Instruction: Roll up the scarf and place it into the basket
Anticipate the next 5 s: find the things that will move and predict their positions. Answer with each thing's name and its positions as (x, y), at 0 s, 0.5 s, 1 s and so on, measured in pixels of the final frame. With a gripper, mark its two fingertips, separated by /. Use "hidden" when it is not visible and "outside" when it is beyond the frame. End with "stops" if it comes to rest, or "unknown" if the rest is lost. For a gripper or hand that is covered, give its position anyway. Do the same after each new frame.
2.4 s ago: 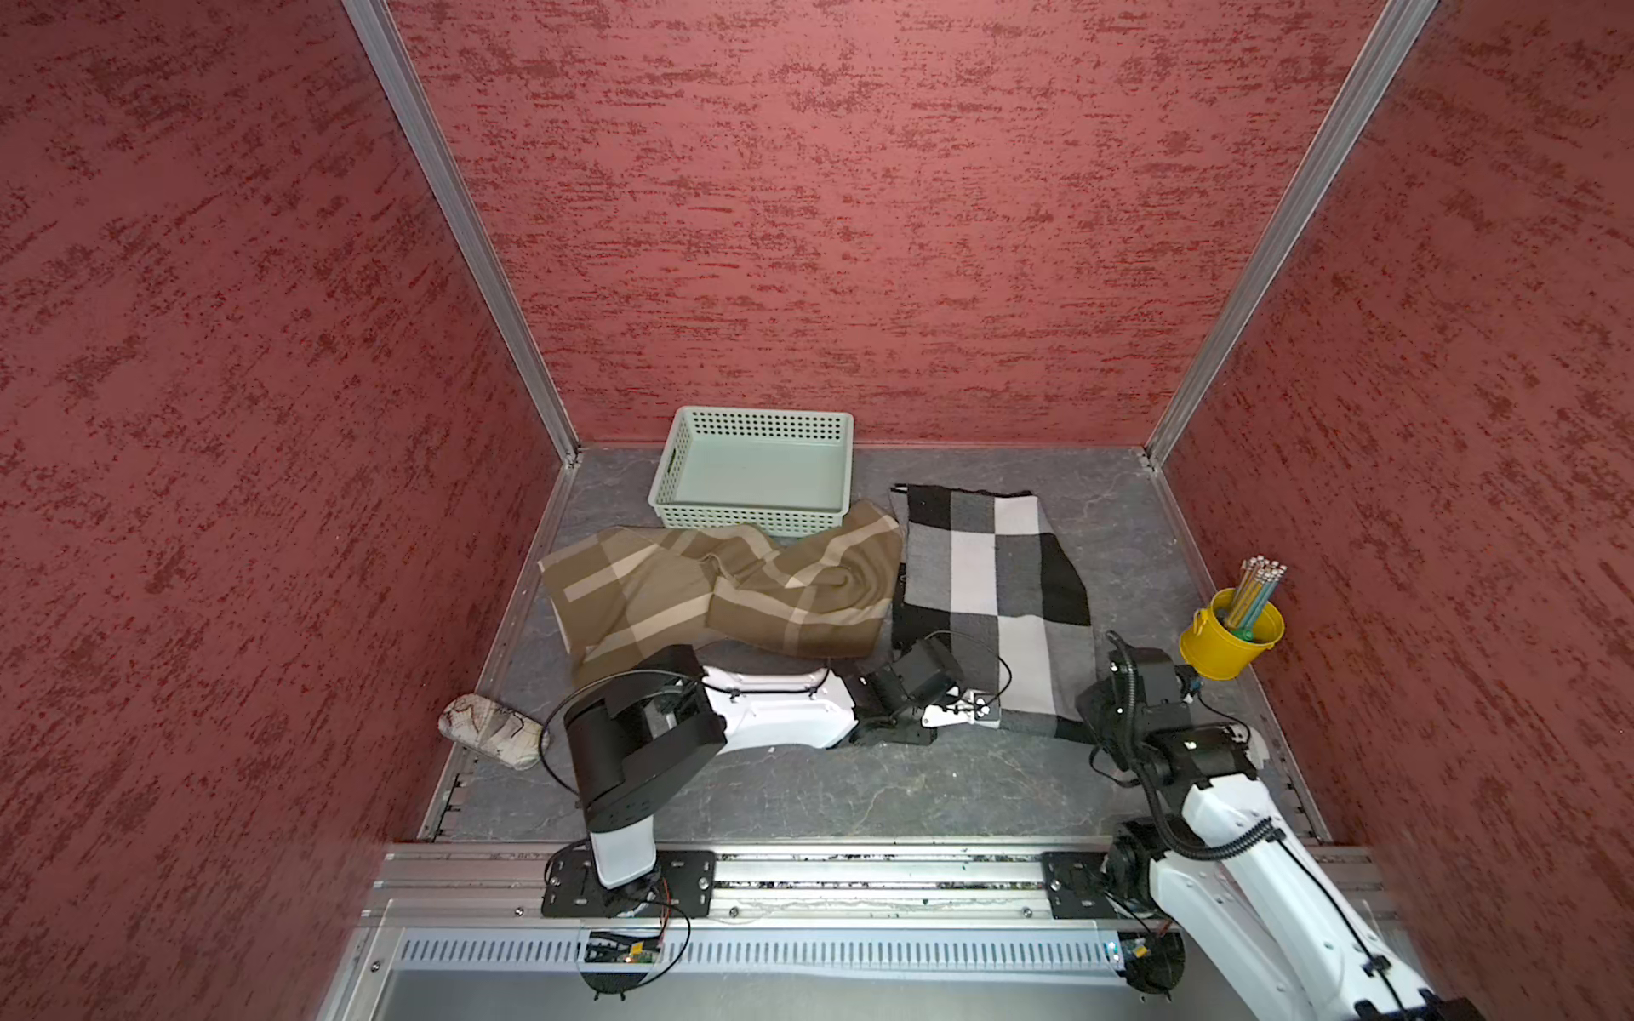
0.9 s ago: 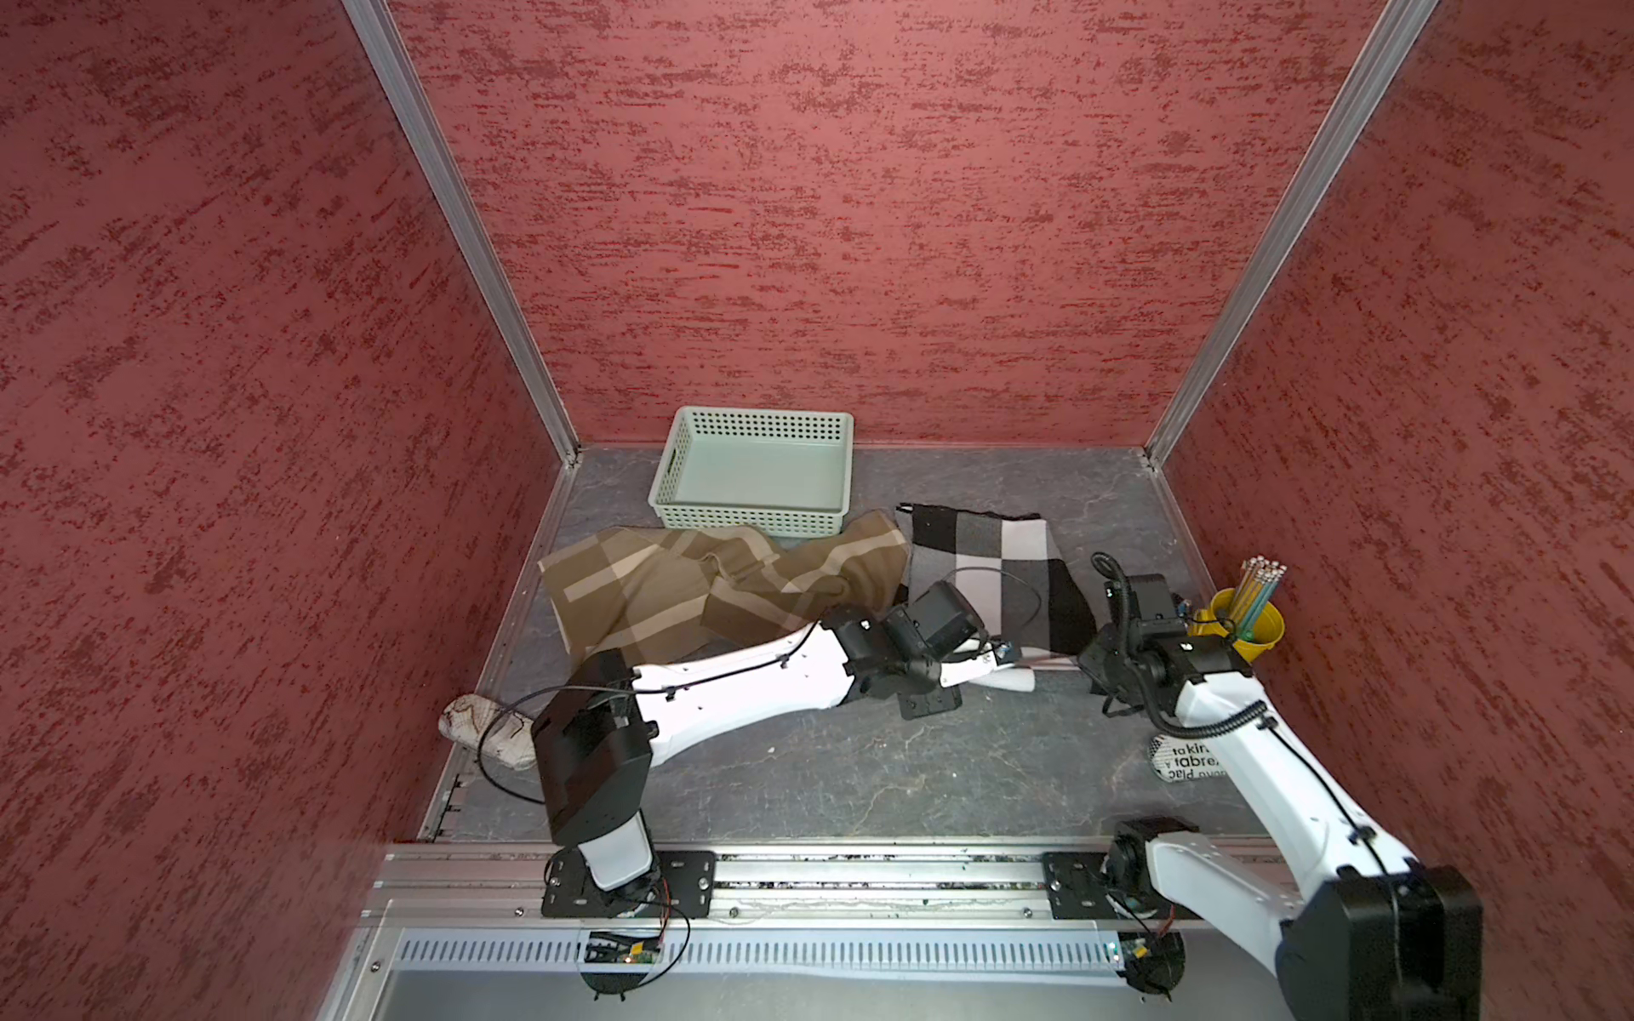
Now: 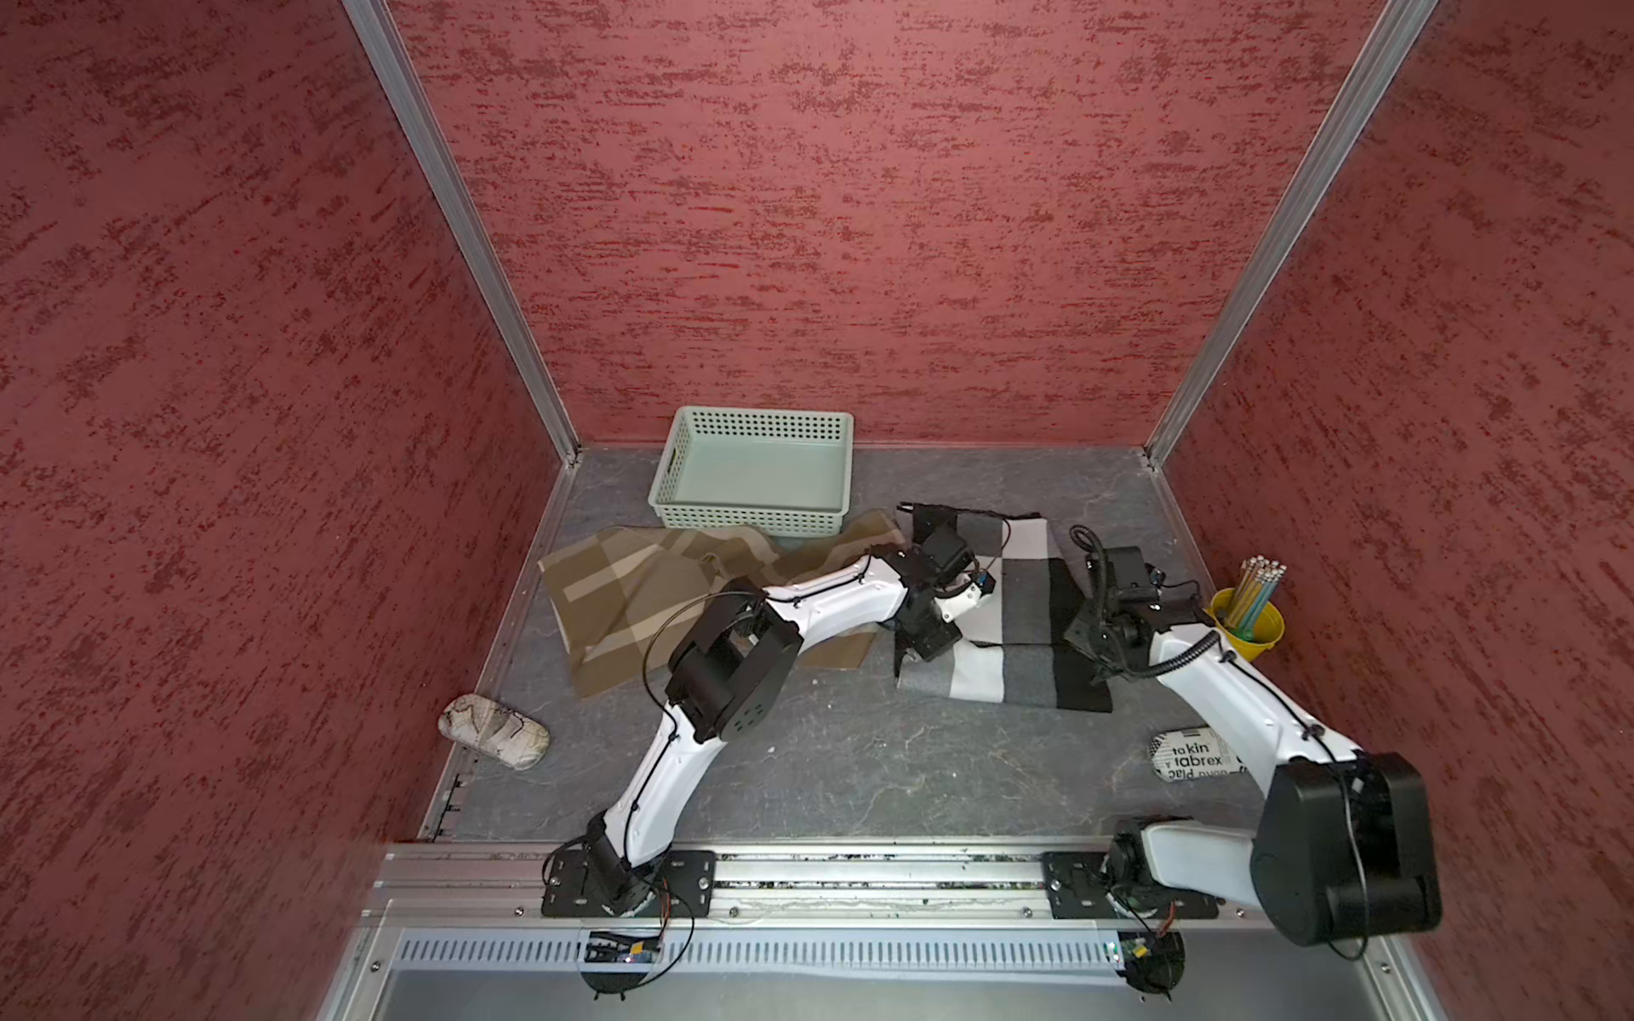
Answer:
robot's left gripper: (937, 641)/(942, 648) (925, 640)/(937, 669) (951, 658)/(952, 677) (888, 649)/(888, 651) (888, 642)/(888, 644) (879, 639)/(879, 644) (888, 560)/(898, 595) (925, 665)/(932, 686) (921, 631)/(926, 639) (928, 626)/(934, 633) (925, 618)/(926, 619)
robot's right gripper: (1089, 639)/(1101, 647) (1051, 667)/(1065, 675) (1045, 656)/(1057, 664) (980, 680)/(1005, 684) (930, 709)/(974, 693) (947, 705)/(954, 702) (950, 712)/(953, 712) (982, 710)/(984, 712) (975, 693)/(977, 695) (975, 661)/(981, 663) (988, 652)/(1013, 659)

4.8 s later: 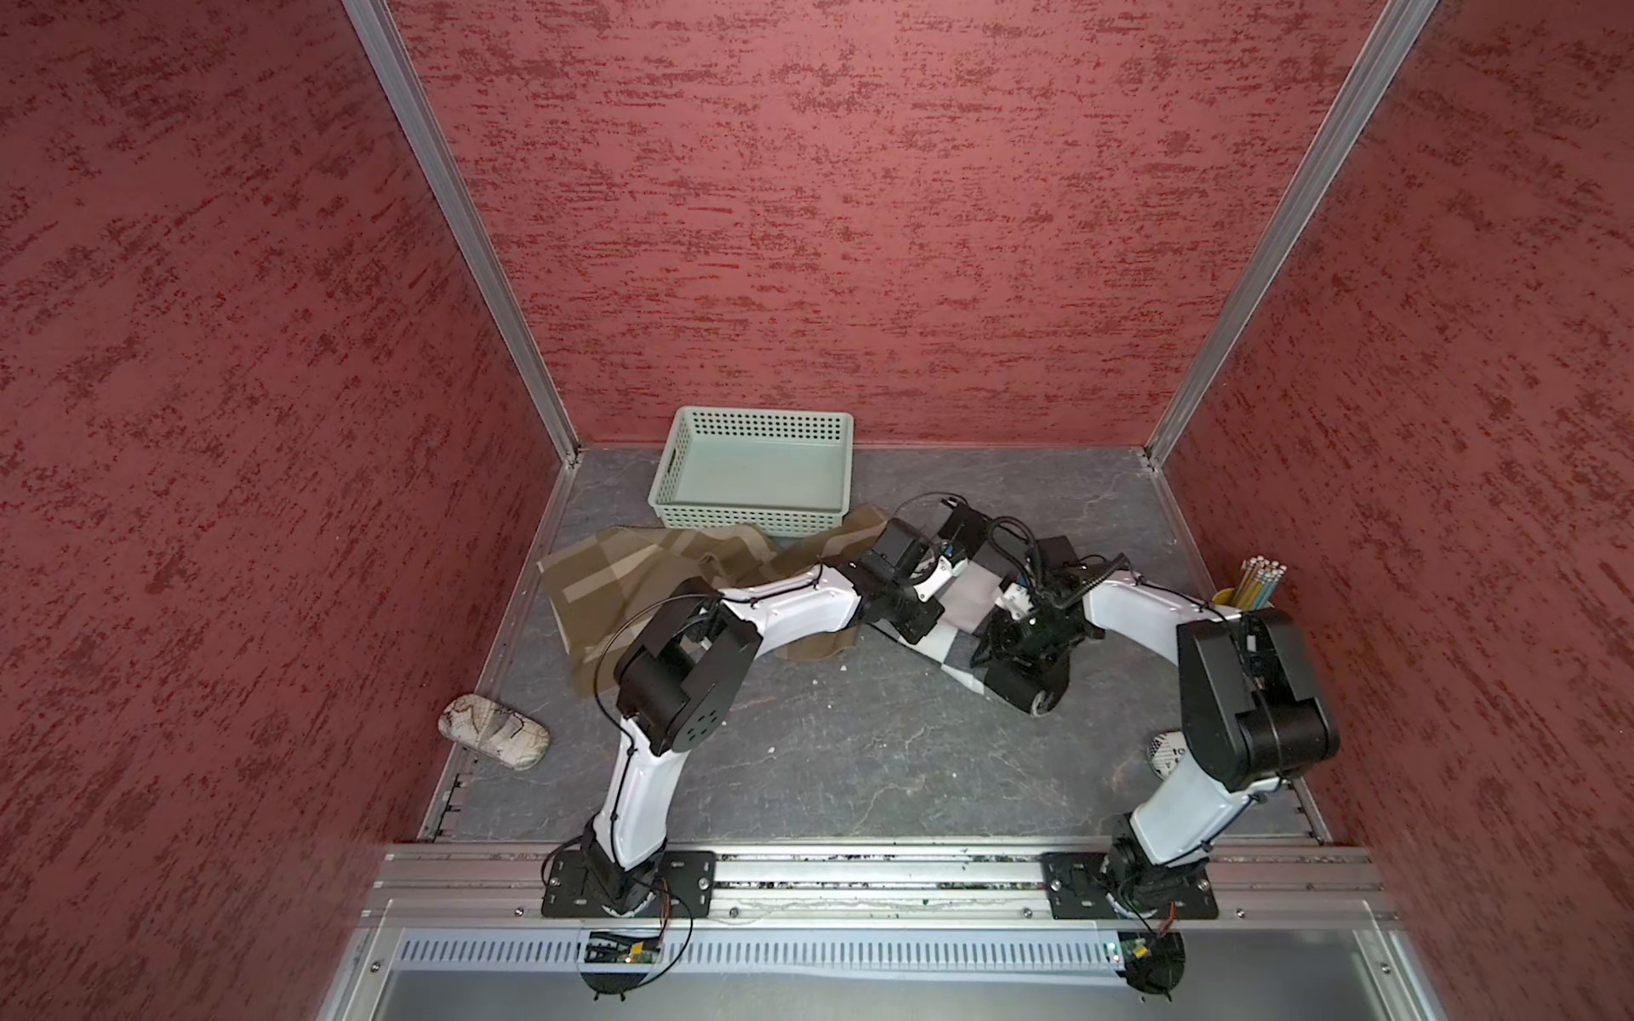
black and white checkered scarf: (985, 613) (983, 605) (980, 600) (975, 602) (970, 610) (988, 623) (987, 636) (965, 653) (965, 641) stops
robot's left gripper: (932, 613)/(936, 617) (928, 615)/(929, 617) (941, 617)/(942, 618) (925, 606)/(932, 611) (886, 587)/(910, 598) (892, 558)/(911, 565) (851, 530)/(874, 537) (884, 637)/(891, 639) (884, 632)/(890, 632) (883, 631)/(889, 631) (876, 612)/(893, 612)
robot's right gripper: (974, 663)/(991, 669) (1002, 635)/(1033, 638) (946, 669)/(994, 646) (924, 656)/(966, 639) (891, 644)/(931, 632) (961, 691)/(1006, 690) (928, 702)/(935, 703) (892, 701)/(907, 705) (920, 695)/(959, 689) (898, 720)/(933, 702) (923, 713)/(934, 708)

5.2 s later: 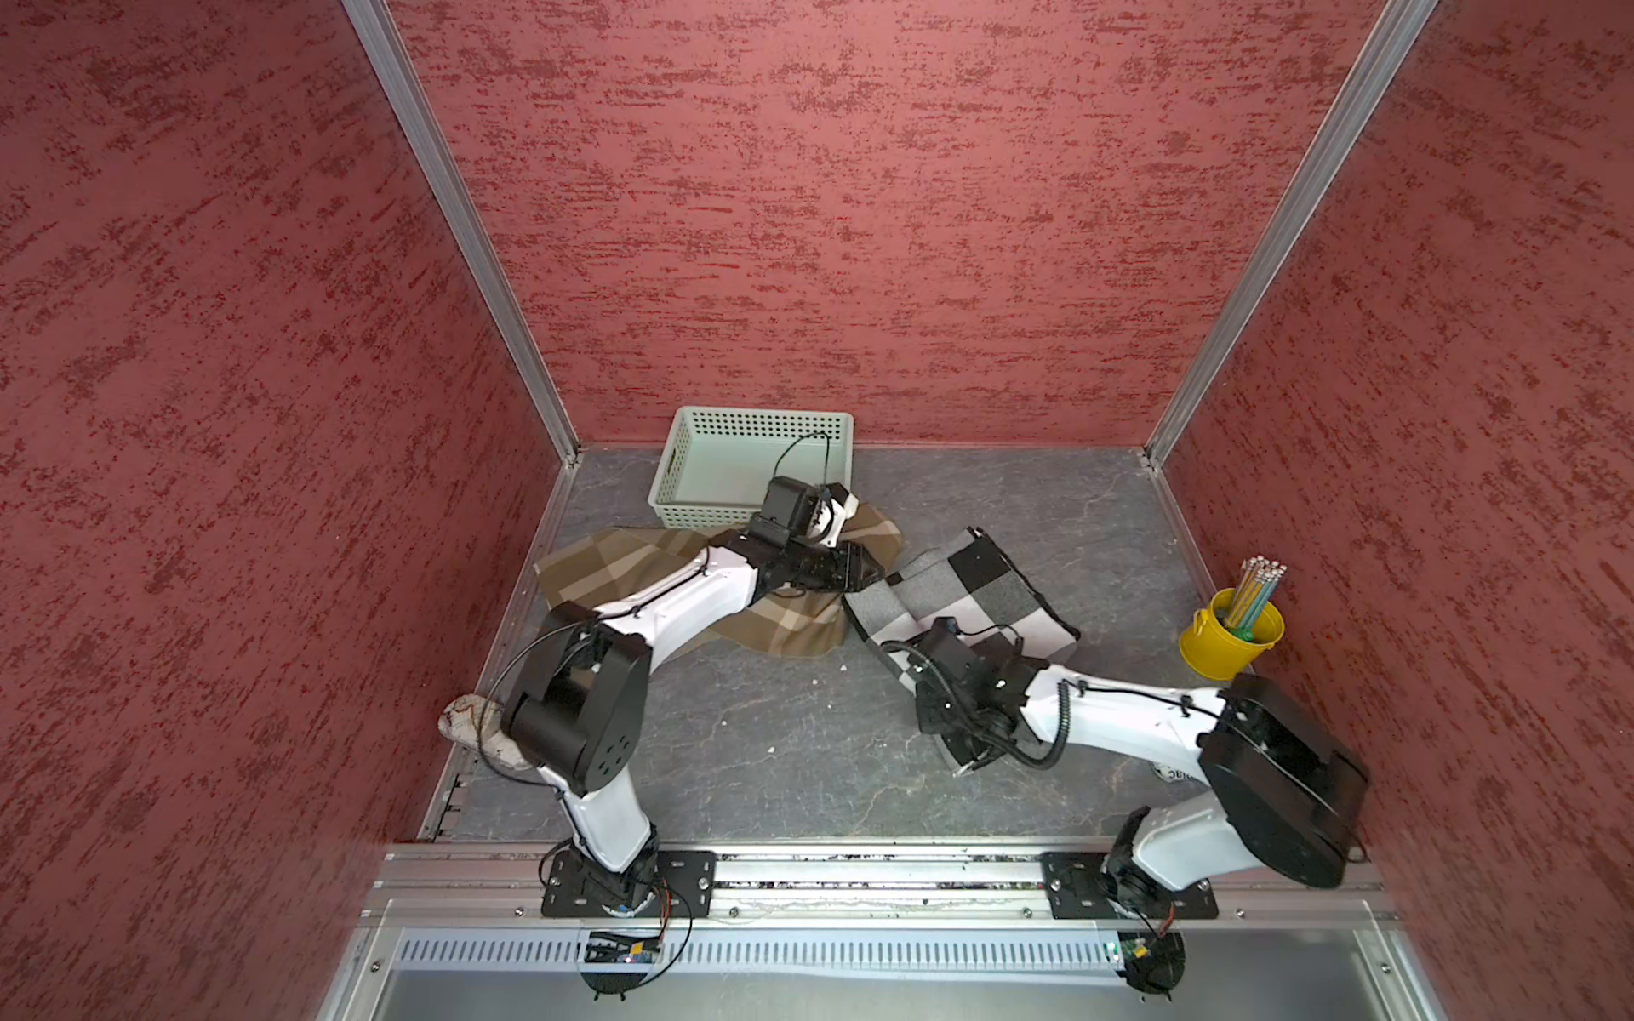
robot's left gripper: (863, 575)/(884, 574) (849, 638)/(881, 638) (890, 627)/(891, 627) (867, 605)/(869, 605) (866, 606)/(868, 606) (857, 606)/(881, 610) (850, 568)/(879, 568) (908, 617)/(914, 617) (939, 626)/(944, 626) (953, 617)/(956, 617) (959, 615)/(962, 615)
robot's right gripper: (925, 709)/(933, 708) (900, 715)/(905, 718) (889, 718)/(896, 723) (914, 686)/(948, 694) (856, 694)/(904, 690) (888, 705)/(893, 705) (919, 698)/(924, 701) (934, 707)/(937, 710) (948, 687)/(963, 705) (964, 666)/(996, 676) (913, 702)/(951, 693)

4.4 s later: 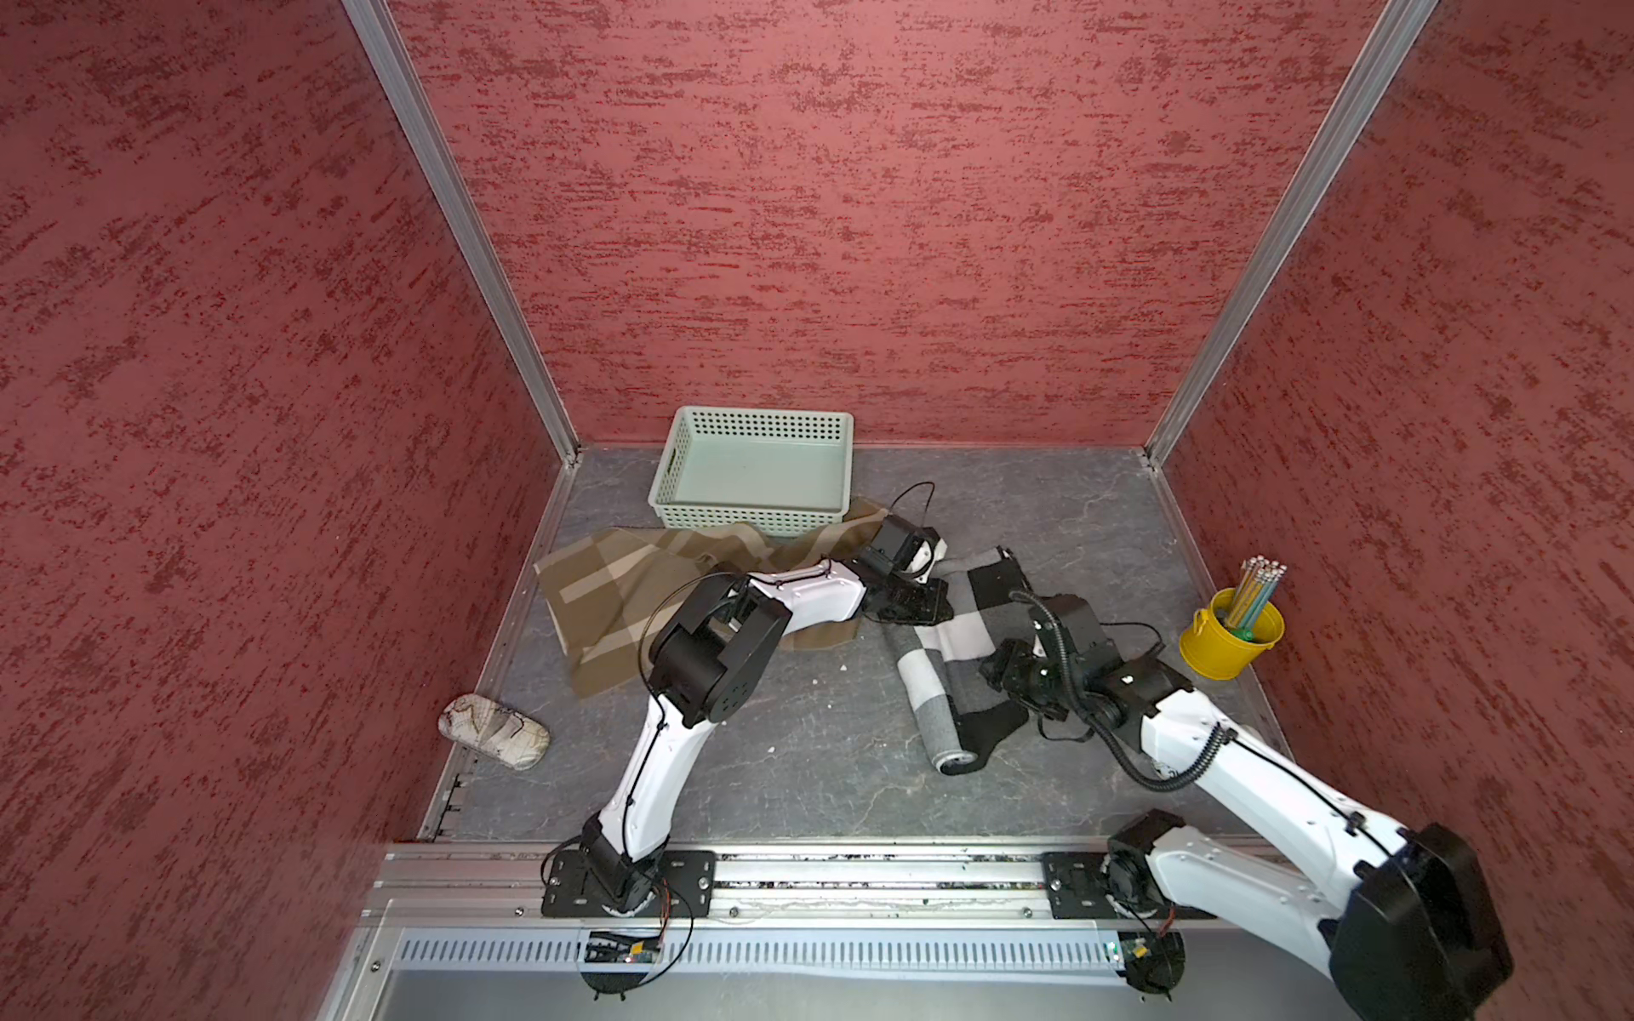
black and white checkered scarf: (968, 653) (970, 649) (972, 644) (982, 641) (994, 641) (1000, 641) (1001, 641) (996, 639) (975, 625) (963, 597) (970, 595)
robot's left gripper: (951, 616)/(954, 616) (959, 615)/(962, 615) (951, 613)/(958, 613) (903, 574)/(924, 579) (956, 624)/(970, 637) (972, 618)/(981, 625) (974, 619)/(984, 623) (970, 615)/(980, 619) (888, 556)/(913, 555) (891, 589)/(907, 590) (965, 635)/(978, 639)
robot's right gripper: (978, 668)/(1007, 683) (909, 698)/(947, 691) (936, 713)/(945, 711) (947, 693)/(952, 697) (960, 696)/(962, 702) (984, 655)/(1001, 675) (967, 666)/(1005, 671) (963, 697)/(999, 694) (964, 650)/(971, 651) (961, 601)/(966, 604) (971, 580)/(976, 582)

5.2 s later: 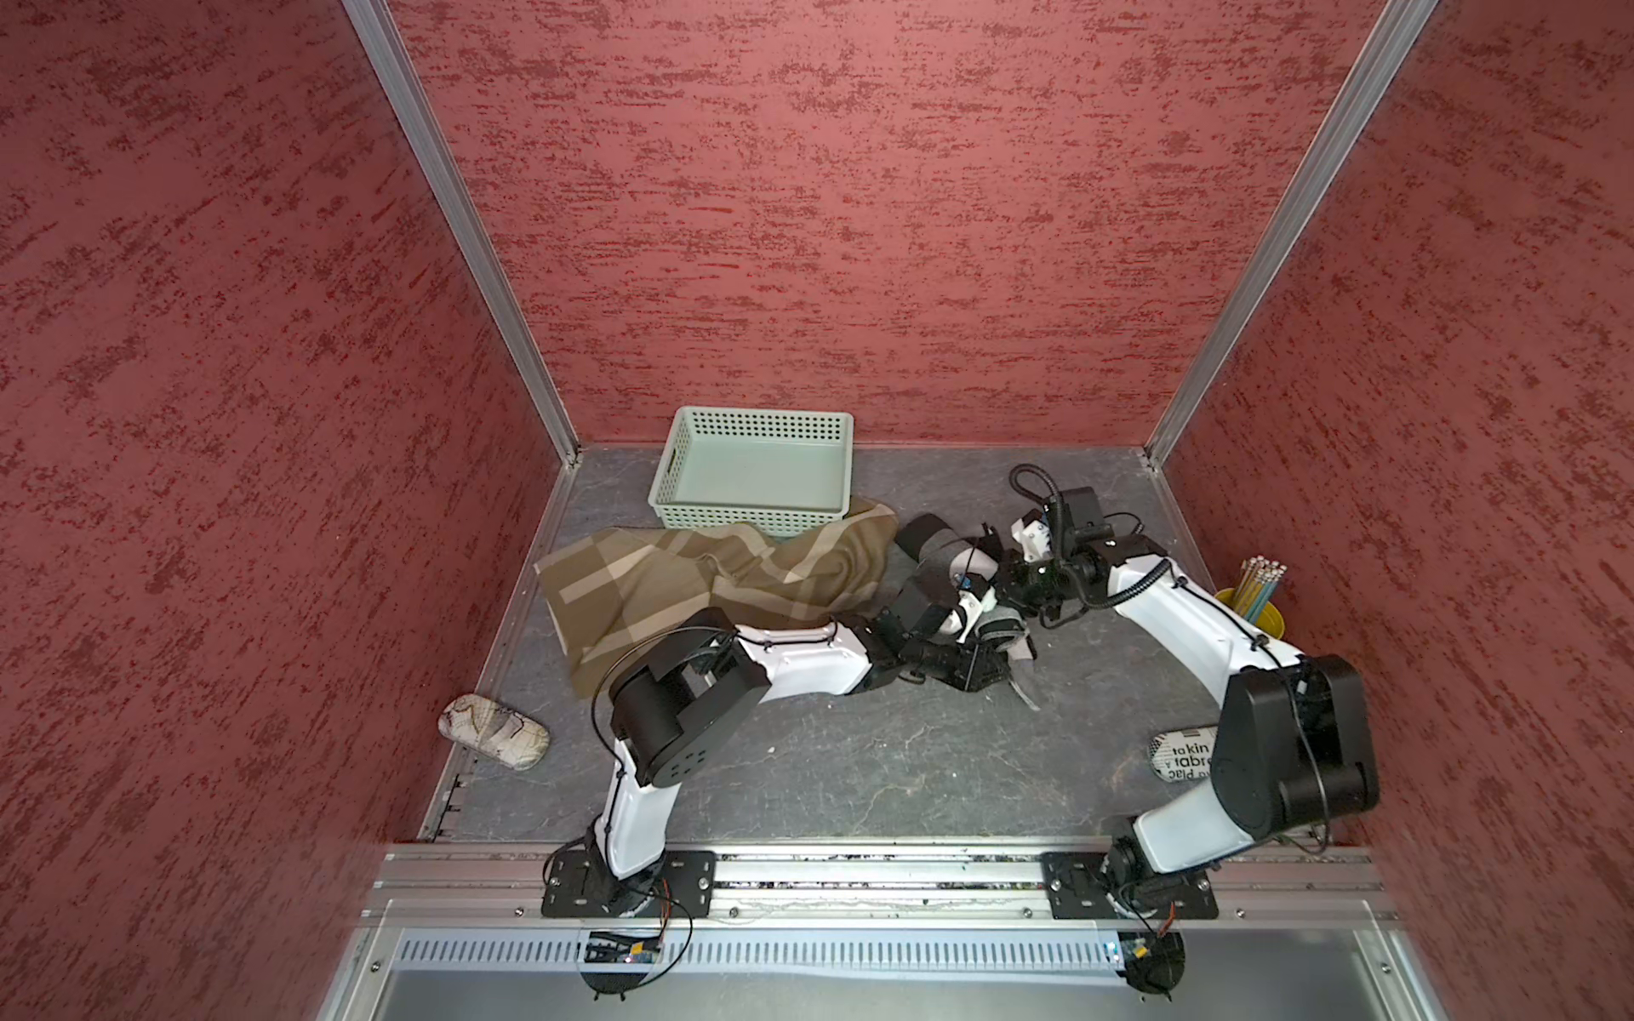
black and white checkered scarf: (973, 600) (971, 618) (972, 628) (975, 638) (977, 647) (981, 647) (973, 641) (968, 641) (969, 645) stops
robot's left gripper: (999, 672)/(1011, 677) (968, 688)/(981, 696) (900, 628)/(915, 630) (940, 624)/(947, 626) (955, 621)/(962, 622) (953, 627)/(960, 627) (940, 623)/(964, 624) (904, 564)/(926, 561) (893, 579)/(914, 576) (910, 602)/(927, 604) (961, 600)/(973, 603)
robot's right gripper: (977, 594)/(983, 596) (958, 637)/(964, 639) (928, 672)/(933, 674) (932, 679)/(956, 691) (927, 642)/(965, 646) (927, 672)/(966, 667) (928, 667)/(967, 664) (961, 686)/(999, 684) (972, 683)/(978, 683) (953, 685)/(958, 688) (962, 689)/(963, 694)

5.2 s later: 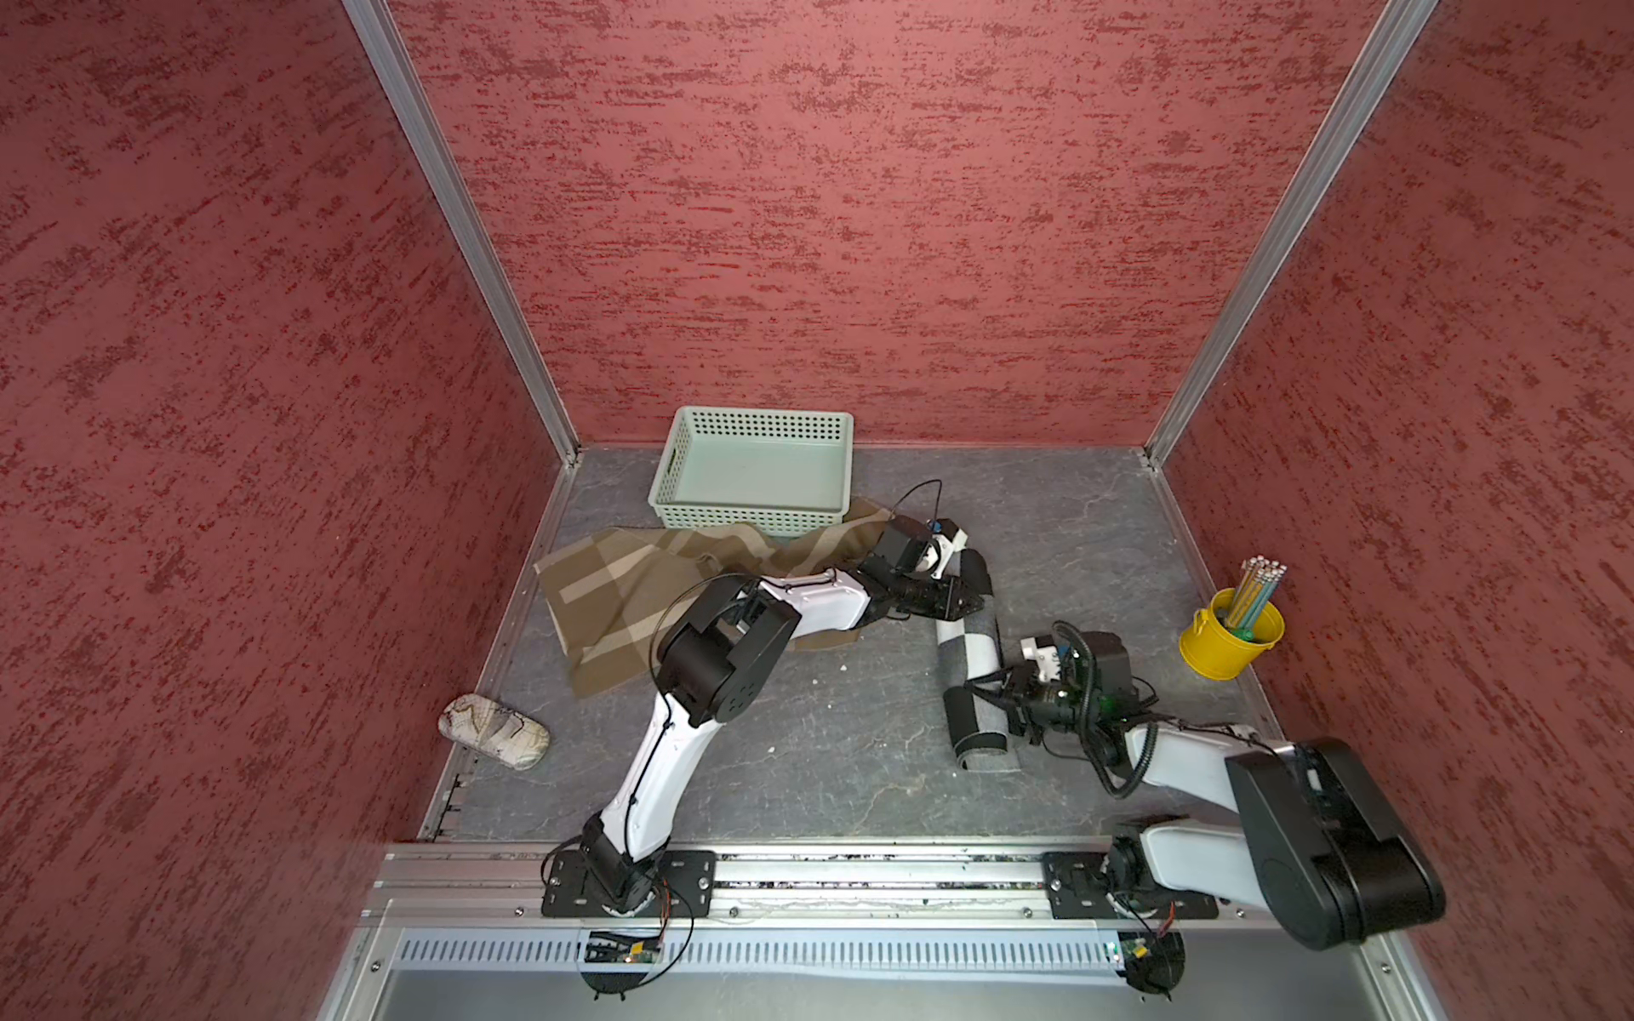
black and white checkered scarf: (973, 661) (985, 656) (983, 653) (982, 650) (970, 644) (950, 640) (952, 646) (950, 648) (940, 643) (967, 641) (970, 605)
robot's left gripper: (973, 604)/(983, 606) (978, 604)/(988, 605) (979, 606)/(990, 606) (971, 594)/(989, 592) (891, 559)/(918, 552) (920, 605)/(953, 599) (902, 618)/(942, 614) (910, 603)/(947, 598) (926, 594)/(937, 592) (948, 591)/(951, 591) (937, 507)/(942, 506)
robot's right gripper: (963, 685)/(968, 696) (1014, 661)/(1042, 675) (964, 689)/(1008, 686) (986, 705)/(1009, 703) (955, 697)/(967, 698) (927, 692)/(965, 696) (942, 686)/(989, 696) (956, 712)/(1000, 731) (936, 724)/(951, 734) (994, 720)/(1001, 724) (1020, 634)/(1028, 636)

